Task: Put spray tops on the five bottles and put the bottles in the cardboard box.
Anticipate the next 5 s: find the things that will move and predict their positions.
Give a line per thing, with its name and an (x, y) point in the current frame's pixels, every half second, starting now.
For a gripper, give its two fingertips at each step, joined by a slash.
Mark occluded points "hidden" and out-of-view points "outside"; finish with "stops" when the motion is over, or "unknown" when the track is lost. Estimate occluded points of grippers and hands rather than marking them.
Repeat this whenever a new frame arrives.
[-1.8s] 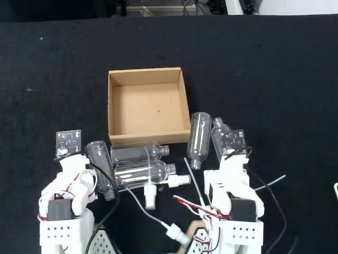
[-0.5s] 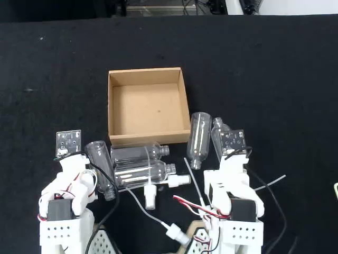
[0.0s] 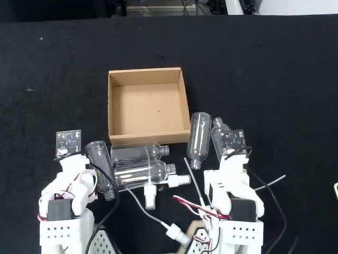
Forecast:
clear plastic bottle: (100, 169) (100, 169) (100, 169) (100, 169) (100, 169) (100, 169) (100, 169) (101, 170) (101, 173) (99, 177) (94, 185)
left gripper: (77, 176)/(71, 176) (77, 176)/(71, 176) (73, 173)/(68, 172) (63, 162)/(58, 160) (53, 147)/(48, 145) (65, 157)/(53, 144) (86, 162)/(63, 143) (99, 142)/(79, 140) (102, 146)/(82, 144) (99, 152)/(79, 152) (88, 165)/(68, 163)
right gripper: (227, 175)/(232, 174) (227, 175)/(232, 174) (227, 173)/(232, 172) (228, 162)/(233, 161) (229, 140)/(235, 138) (231, 131)/(238, 128) (232, 144)/(239, 140) (228, 158)/(234, 155) (227, 161)/(233, 158) stops

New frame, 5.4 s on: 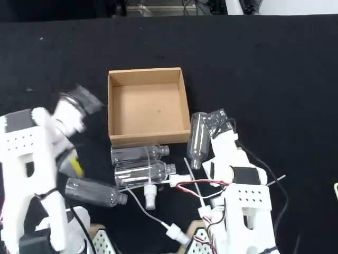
clear plastic bottle: (95, 193) (96, 199) (88, 188) (83, 184) (75, 178) (67, 173) (59, 167) (60, 167) (63, 166) (66, 165) (65, 157)
clear plastic bottle: (139, 153) (139, 153) (137, 146) (137, 146) (137, 146) (137, 146) (137, 146) (138, 148) (139, 152) stops
clear plastic bottle: (144, 174) (144, 174) (142, 165) (144, 167) (144, 167) (144, 167) (144, 167) (144, 169) (144, 173) stops
left gripper: (82, 178)/(61, 167) (101, 210)/(91, 185) (94, 200)/(83, 179) (90, 197)/(78, 176) (83, 186)/(69, 171) (77, 174)/(59, 167) (71, 163)/(50, 162) (74, 163)/(52, 161) (77, 162)/(55, 159) (79, 167)/(57, 162) (79, 162)/(56, 155)
right gripper: (226, 164)/(232, 161) (226, 164)/(232, 161) (226, 164)/(232, 161) (226, 164)/(232, 161) (215, 152)/(222, 150) (205, 140)/(211, 138) (194, 128)/(201, 127) (195, 128)/(201, 126) (198, 129)/(204, 127) (202, 126)/(208, 124) (225, 134)/(231, 133)

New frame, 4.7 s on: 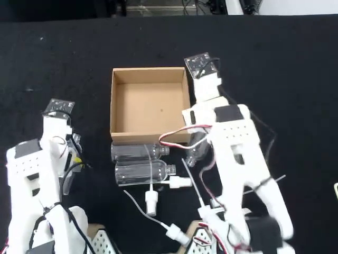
clear plastic bottle: (68, 165) (63, 152) (66, 154) (79, 166) (81, 166) (76, 165) (54, 172) (28, 182) (17, 187) (18, 189) (31, 181)
left gripper: (81, 170)/(58, 163) (78, 157)/(55, 150) (80, 159)/(58, 147) (91, 156)/(71, 147) (100, 161)/(78, 147) (96, 161)/(77, 147) (71, 166)/(52, 159) (42, 173)/(22, 174) (31, 178)/(10, 181) (34, 180)/(11, 183) (45, 170)/(22, 174)
right gripper: (205, 124)/(211, 123) (238, 140)/(244, 140) (236, 152)/(242, 152) (236, 152)/(242, 152) (236, 152)/(242, 152) (235, 154)/(242, 153) (235, 154)/(241, 154) (235, 155)/(241, 154) (235, 155)/(241, 155) (235, 155)/(241, 155) (223, 164)/(230, 159)

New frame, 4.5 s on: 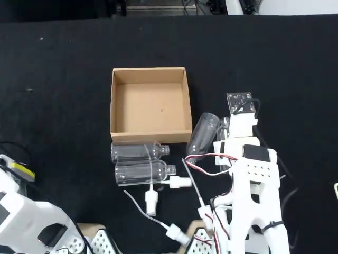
clear plastic bottle: (18, 189) (31, 181) (44, 174) (54, 168) (57, 169) (58, 170) (58, 170) (61, 170) (65, 170) stops
white spray top: (165, 183) (165, 183) (165, 183) (165, 183) (165, 183) (175, 173) (202, 148) (253, 134) (283, 139) (282, 142) (283, 143)
left gripper: (34, 180)/(11, 183) (45, 170)/(22, 174) (56, 161)/(34, 165) (66, 153)/(44, 159) (68, 155)/(45, 160) (69, 156)/(46, 161) (69, 156)/(46, 161) (72, 156)/(50, 161) (76, 157)/(53, 160) stops
right gripper: (235, 155)/(241, 155) (223, 164)/(230, 159) (211, 172)/(218, 164) (199, 180)/(206, 169) (187, 185)/(193, 175) (191, 180)/(195, 171) (215, 162)/(221, 154) (260, 151)/(268, 146) (281, 154)/(291, 153) (277, 155)/(289, 154) (283, 157)/(291, 150)

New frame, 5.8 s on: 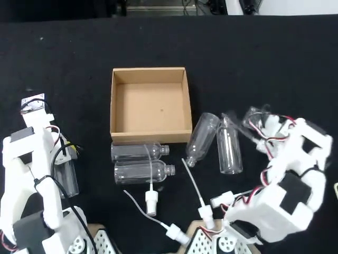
white spray top: (252, 138) (257, 129) (265, 123) (274, 118) (281, 135) (287, 136) (288, 129) (287, 130) (286, 132) stops
right gripper: (264, 152)/(270, 144) (267, 143)/(274, 134) (275, 138)/(282, 129) (284, 134)/(291, 125) (293, 146)/(298, 137) (299, 148)/(304, 138) (297, 137)/(306, 132) (292, 129)/(305, 131) (288, 123)/(304, 132) (292, 129)/(307, 141) (302, 139)/(312, 153)

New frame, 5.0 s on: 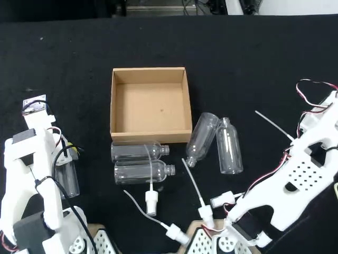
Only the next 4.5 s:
white spray top: (286, 134) (286, 134) (289, 129) (290, 130) (289, 131) (287, 131) (289, 131) (292, 130) (294, 132) (294, 134)
right gripper: (302, 139)/(312, 153) (303, 141)/(297, 149) (306, 137)/(299, 145) (306, 137)/(299, 145) (304, 132)/(301, 141) (302, 125)/(303, 135) (295, 120)/(301, 125) (285, 114)/(296, 112) (285, 116)/(295, 113) (284, 119)/(294, 116)

